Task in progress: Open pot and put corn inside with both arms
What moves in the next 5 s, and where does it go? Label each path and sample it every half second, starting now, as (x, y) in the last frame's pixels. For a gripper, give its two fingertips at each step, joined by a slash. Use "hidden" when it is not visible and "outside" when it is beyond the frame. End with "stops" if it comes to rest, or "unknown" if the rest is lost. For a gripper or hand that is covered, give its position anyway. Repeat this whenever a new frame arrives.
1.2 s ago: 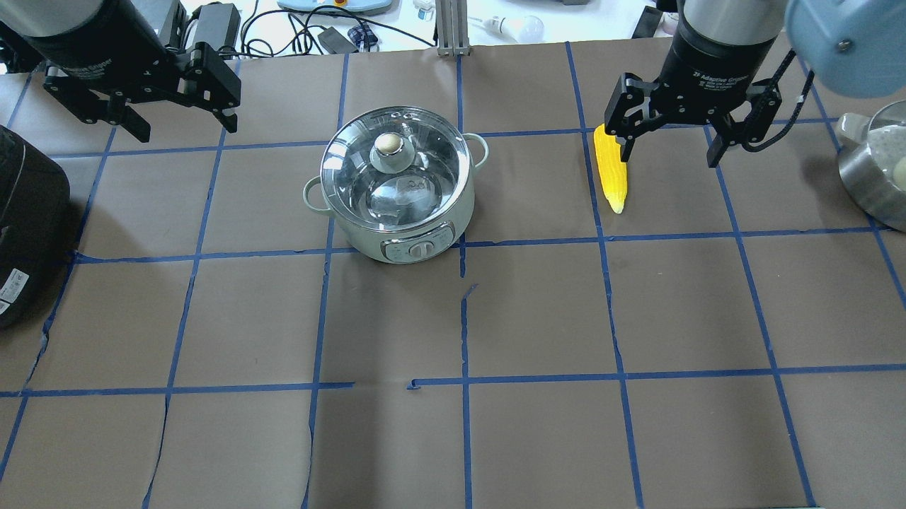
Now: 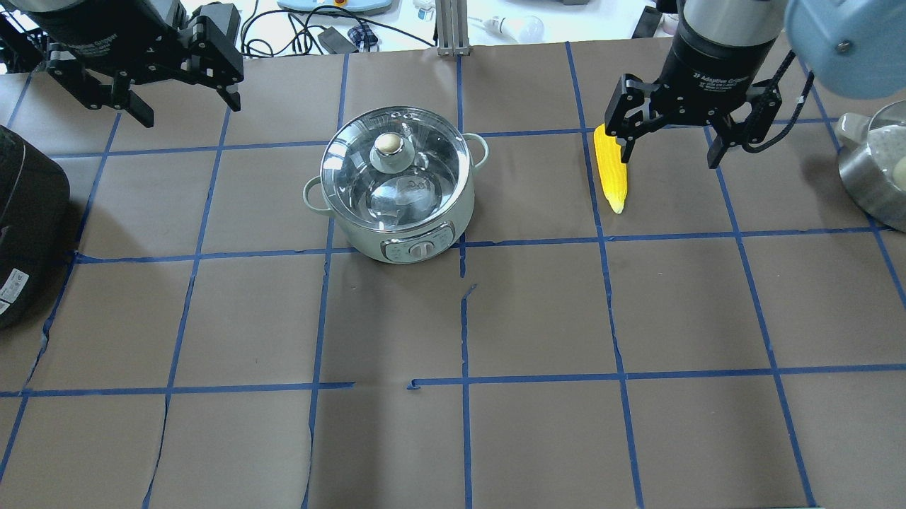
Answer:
glass pot lid: (395, 167) (395, 167) (395, 167) (395, 167) (391, 160) (386, 149) (341, 150) (257, 160) (174, 173) (187, 218) (197, 234)
yellow corn cob: (610, 167) (610, 167) (610, 167) (610, 167) (610, 167) (610, 167) (610, 167) (610, 167) (610, 167) (615, 160) (609, 134)
robot's left gripper: (155, 120)/(234, 105) (255, 98)/(322, 83) (351, 132)/(407, 121) (367, 149)/(419, 141) (379, 154)/(412, 150) (374, 142)/(404, 139) (301, 108)/(334, 103) (169, 117)/(199, 114) (152, 177)/(179, 176) (167, 210)/(193, 208) (172, 222)/(199, 219)
robot's right gripper: (628, 158)/(707, 163) (629, 163)/(710, 168) (634, 160)/(714, 164) (634, 158)/(712, 164) (625, 156)/(692, 161) (616, 161)/(673, 165) (603, 160)/(654, 163) (588, 158)/(634, 163) (594, 165)/(632, 169) (603, 163)/(625, 166) (606, 134)/(630, 137)

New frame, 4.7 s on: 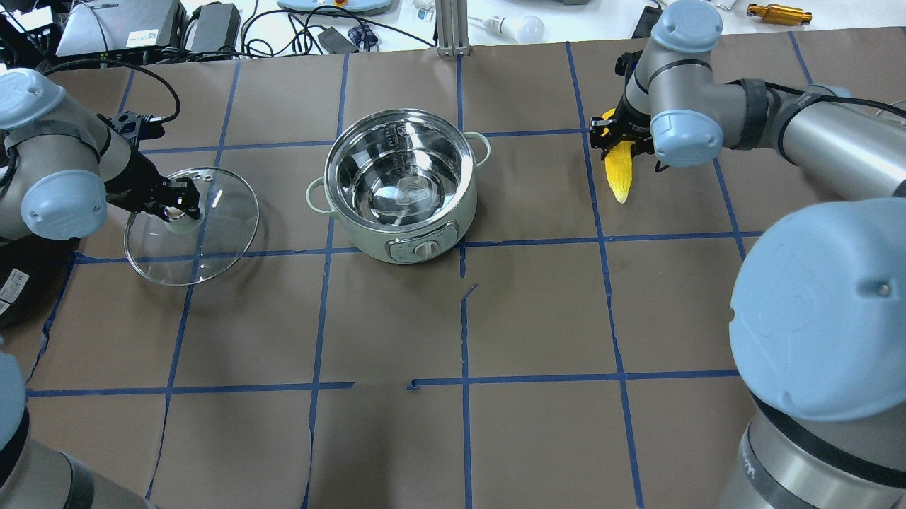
yellow corn cob: (617, 154) (604, 123) (505, 120) (427, 136) (398, 160) (393, 190) (394, 185) (402, 181) stops
robot's left gripper: (170, 216)/(195, 213) (165, 222)/(201, 218) (144, 195)/(195, 190) (144, 150)/(206, 137) (160, 145)/(228, 128) (178, 153)/(249, 136) (200, 166)/(273, 150) (203, 169)/(275, 153) (203, 167)/(275, 152) (197, 170)/(272, 154) (191, 175)/(268, 158)
robot's right gripper: (606, 154)/(629, 157) (595, 121)/(619, 124) (502, 104)/(522, 108) (418, 125)/(438, 130) (392, 170)/(411, 173) (389, 187)/(407, 190) (374, 176)/(416, 184) (382, 152)/(435, 163) (463, 123)/(521, 132) (565, 116)/(632, 123) (605, 146)/(679, 151)

